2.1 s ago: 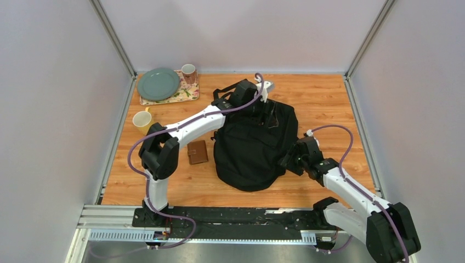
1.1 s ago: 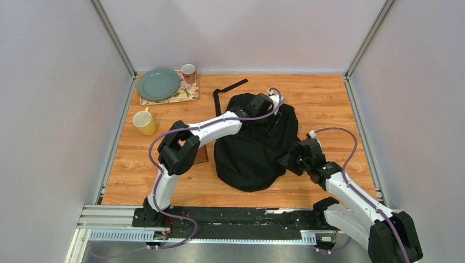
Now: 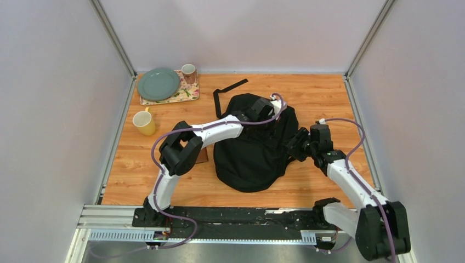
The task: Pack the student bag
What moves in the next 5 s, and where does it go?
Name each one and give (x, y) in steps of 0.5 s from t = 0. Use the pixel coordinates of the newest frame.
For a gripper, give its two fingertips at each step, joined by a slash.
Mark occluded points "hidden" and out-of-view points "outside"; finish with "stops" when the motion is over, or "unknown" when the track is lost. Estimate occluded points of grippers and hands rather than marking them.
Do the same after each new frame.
left gripper: (267, 138)/(272, 137) (266, 139)/(271, 138) (265, 141)/(270, 141) (264, 141)/(269, 140) (252, 141)/(256, 140) (247, 138)/(254, 136) (261, 141)/(270, 139) (270, 144)/(278, 143) (271, 143)/(277, 142) (267, 144)/(272, 143) (250, 142)/(254, 140)

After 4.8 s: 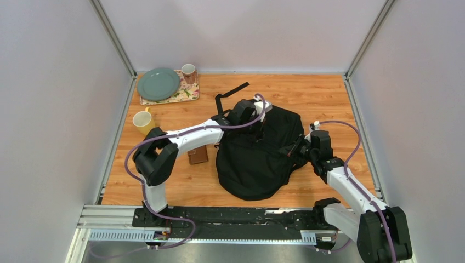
left gripper: (257, 142)/(262, 141) (236, 141)/(240, 140) (221, 143)/(226, 141) (208, 150)/(217, 145) (191, 157)/(201, 150) (184, 162)/(194, 153) (186, 161)/(197, 151) (189, 159)/(196, 153) (191, 158)/(195, 154) (192, 157)/(195, 154) (193, 153)/(196, 151)
right gripper: (287, 153)/(289, 155) (286, 146)/(291, 151) (285, 139)/(293, 146) (275, 135)/(285, 143) (244, 141)/(253, 149) (210, 148)/(219, 154) (202, 147)/(210, 151) (202, 148)/(209, 151) (203, 148)/(208, 152) (202, 146)/(208, 150) (207, 143)/(213, 147)

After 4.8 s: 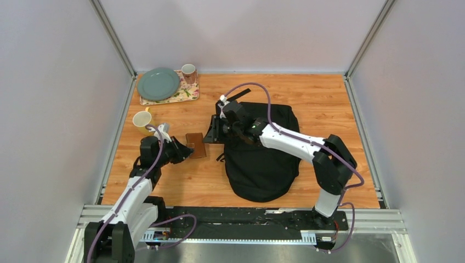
brown leather wallet: (195, 145) (202, 148) (209, 153) (216, 158) (219, 156) (250, 146) (281, 148) (295, 151) (296, 151) (296, 152) (293, 154)
left gripper: (191, 153)/(194, 150) (197, 155)/(199, 153) (203, 159)/(206, 157) (212, 164)/(214, 162) (212, 161)/(214, 159) (211, 152)/(215, 149) (227, 133)/(234, 129) (239, 126)/(250, 123) (238, 136)/(248, 132) (239, 141)/(248, 138) (239, 150)/(249, 148)
right gripper: (203, 139)/(210, 143) (214, 150)/(220, 156) (219, 155)/(224, 162) (217, 153)/(224, 158) (222, 151)/(225, 154) (254, 144)/(257, 147) (284, 148)/(287, 151) (297, 152)/(300, 155) (299, 152)/(301, 155) (298, 152)/(300, 156) (294, 154)/(296, 158)

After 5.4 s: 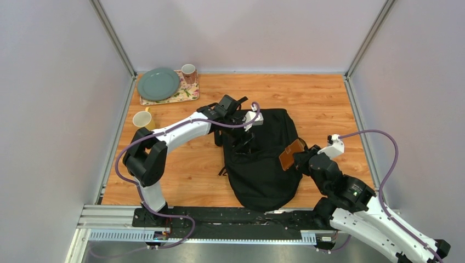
brown leather wallet: (292, 155) (292, 155) (292, 155) (289, 155) (270, 152) (257, 154) (255, 155) (255, 154) (259, 148) (261, 145) (260, 142)
right gripper: (294, 154)/(296, 158) (293, 154)/(296, 158) (293, 155)/(295, 158) (290, 154)/(293, 158) (274, 151)/(276, 154) (262, 152)/(264, 155) (260, 153)/(262, 156) (261, 151)/(263, 154) (265, 145)/(267, 147) (268, 141)/(270, 144) (268, 139)/(270, 142)

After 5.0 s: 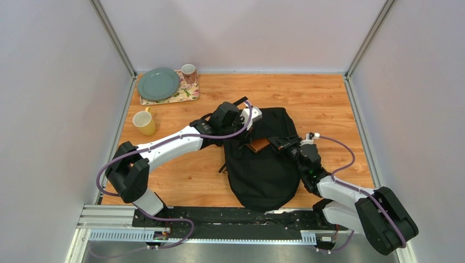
left gripper: (241, 147)/(246, 146) (242, 149)/(246, 147) (242, 150)/(246, 148) (242, 148)/(247, 147) (245, 147)/(249, 145) (245, 147)/(249, 145) (243, 147)/(248, 146) (242, 148)/(246, 147) (241, 149)/(246, 148) (241, 153)/(252, 153) (238, 155)/(250, 155)
right gripper: (268, 139)/(270, 142) (269, 143)/(273, 149) (265, 146)/(268, 149) (265, 143)/(267, 145) (269, 140)/(271, 142) (265, 138)/(267, 142) (258, 139)/(260, 142) (257, 137)/(259, 140) (266, 133)/(271, 142) (272, 136)/(277, 146) (271, 137)/(277, 147)

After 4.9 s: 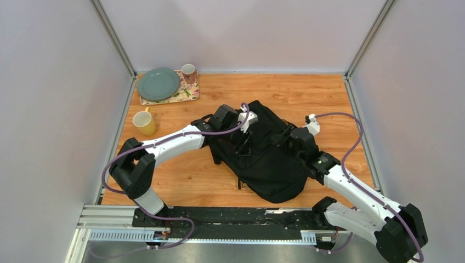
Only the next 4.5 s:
left gripper: (238, 154)/(250, 155) (236, 158)/(248, 160) (235, 160)/(247, 163) (232, 160)/(246, 162) (230, 162)/(245, 164) (220, 166)/(234, 159) (214, 165)/(225, 155) (213, 163)/(224, 153) (214, 154)/(221, 148) (209, 150)/(217, 145)
right gripper: (272, 137)/(278, 147) (269, 138)/(275, 146) (266, 136)/(272, 143) (262, 137)/(266, 142) (263, 136)/(268, 141) (260, 134)/(269, 140) (254, 139)/(265, 146) (251, 143)/(262, 150) (247, 146)/(259, 152) (239, 147)/(249, 152)

